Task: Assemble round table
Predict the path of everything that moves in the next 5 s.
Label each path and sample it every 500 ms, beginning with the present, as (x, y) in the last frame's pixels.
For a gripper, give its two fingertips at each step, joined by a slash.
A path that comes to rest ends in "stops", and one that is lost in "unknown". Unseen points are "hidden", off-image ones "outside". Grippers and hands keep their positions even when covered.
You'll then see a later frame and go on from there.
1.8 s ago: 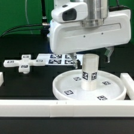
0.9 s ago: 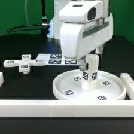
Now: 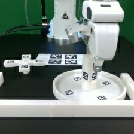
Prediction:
gripper: (97, 70)/(90, 61) (97, 70)/(85, 62) (93, 68)/(86, 63) (90, 68)/(90, 62) (87, 67)/(92, 62) (83, 66)/(96, 63) (82, 65)/(97, 64) (83, 64)/(98, 65) (84, 64)/(97, 66) (82, 62)/(103, 66) (80, 56)/(104, 57)

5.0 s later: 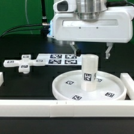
gripper: (80, 56)/(104, 57) (76, 56)/(100, 55) (76, 58)/(98, 55) (69, 59)/(85, 54) (49, 61)/(62, 56) (33, 60)/(48, 55) (21, 59)/(36, 54) (19, 59)/(33, 54) (17, 63)/(30, 56) (18, 65)/(31, 58) (19, 66)/(31, 59)

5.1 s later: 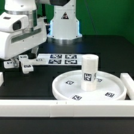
white cross-shaped table base: (25, 63) (25, 63) (26, 63) (38, 58) (51, 54) (63, 49) (75, 43) (83, 40) (88, 42) (91, 45) (90, 49)
gripper: (18, 66)/(31, 59) (19, 68)/(31, 60) (21, 67)/(29, 62) (30, 62)/(39, 58) (55, 53)/(65, 49) (56, 51)/(66, 47) (74, 43)/(83, 38) (82, 42)/(90, 37) (83, 44)/(91, 38) (87, 47)/(94, 42) (86, 51)/(93, 45)

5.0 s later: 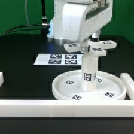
white cross-shaped table base: (90, 49) (90, 53) (90, 53) (90, 53) (90, 53) (90, 52) (91, 52) (91, 53) (91, 53) (90, 53) (90, 54)
gripper: (86, 51)/(93, 45) (86, 56)/(93, 49) (86, 56)/(93, 50) (86, 56)/(93, 50) (84, 55)/(95, 50) (83, 54)/(100, 52) (83, 53)/(100, 54) (85, 53)/(98, 55) (88, 52)/(94, 56) (91, 52)/(90, 57) (91, 47)/(91, 54)

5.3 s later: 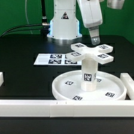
gripper: (94, 38)/(95, 43) (90, 39)/(102, 44) (87, 39)/(109, 40) (83, 41)/(110, 39) (85, 43)/(110, 38) (89, 45)/(108, 38) (90, 46)/(103, 38) (92, 50)/(95, 41) (90, 55)/(92, 46) (88, 60)/(91, 50) (88, 58)/(90, 51)

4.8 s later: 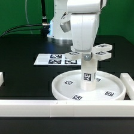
gripper: (88, 59)/(90, 51) (88, 58)/(90, 51) (83, 58)/(95, 52) (82, 57)/(98, 53) (82, 56)/(99, 55) (84, 55)/(97, 57) (86, 54)/(95, 58) (90, 55)/(91, 59) (91, 51)/(89, 55) (91, 41)/(91, 44) (90, 43)/(103, 45)

